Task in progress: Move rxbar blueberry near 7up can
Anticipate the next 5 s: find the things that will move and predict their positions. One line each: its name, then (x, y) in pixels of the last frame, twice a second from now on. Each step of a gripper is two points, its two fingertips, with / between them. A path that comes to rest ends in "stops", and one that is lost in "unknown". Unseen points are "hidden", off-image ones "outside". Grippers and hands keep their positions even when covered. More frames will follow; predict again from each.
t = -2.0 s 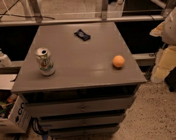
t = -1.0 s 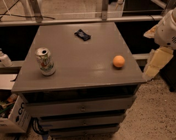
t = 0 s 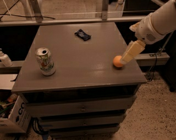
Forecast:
robot gripper: (123, 62)/(130, 28) (119, 59)/(128, 27) (116, 57)/(127, 27) (108, 53)/(122, 25) (98, 47)/(113, 23) (91, 44)/(105, 21) (84, 45)/(97, 23) (78, 46)/(90, 26) (75, 45)/(86, 26) (76, 43)/(86, 28) (77, 43)/(85, 31)

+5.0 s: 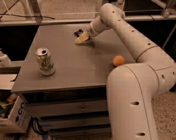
dark blue RXBAR snack bar: (83, 35) (78, 36) (76, 36) (81, 35) (83, 35) (81, 39) (78, 43) (76, 44) (70, 48) (69, 52) (67, 56)
robot gripper: (77, 43)/(85, 31) (78, 41)/(81, 36) (78, 41)/(80, 38) (83, 36)/(84, 34) (85, 33)/(85, 31) (83, 37)/(83, 34) (80, 41)/(79, 38) (78, 42)/(77, 39) (73, 44)/(72, 42) (71, 50)/(71, 47) (69, 56)/(69, 53)

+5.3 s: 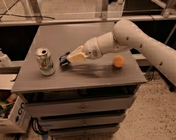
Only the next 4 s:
dark blue RXBAR snack bar: (65, 59) (63, 62) (60, 65) (59, 67) (58, 68) (58, 69) stops
silver and green 7up can: (45, 62) (45, 62) (44, 62) (43, 62) stops
robot gripper: (68, 59)/(68, 56) (66, 62)/(66, 59) (64, 65)/(64, 62) (62, 68)/(62, 64) (62, 69)/(62, 66) (64, 75)/(65, 61) (67, 76)/(70, 55) (72, 70)/(76, 48) (77, 64)/(83, 41)

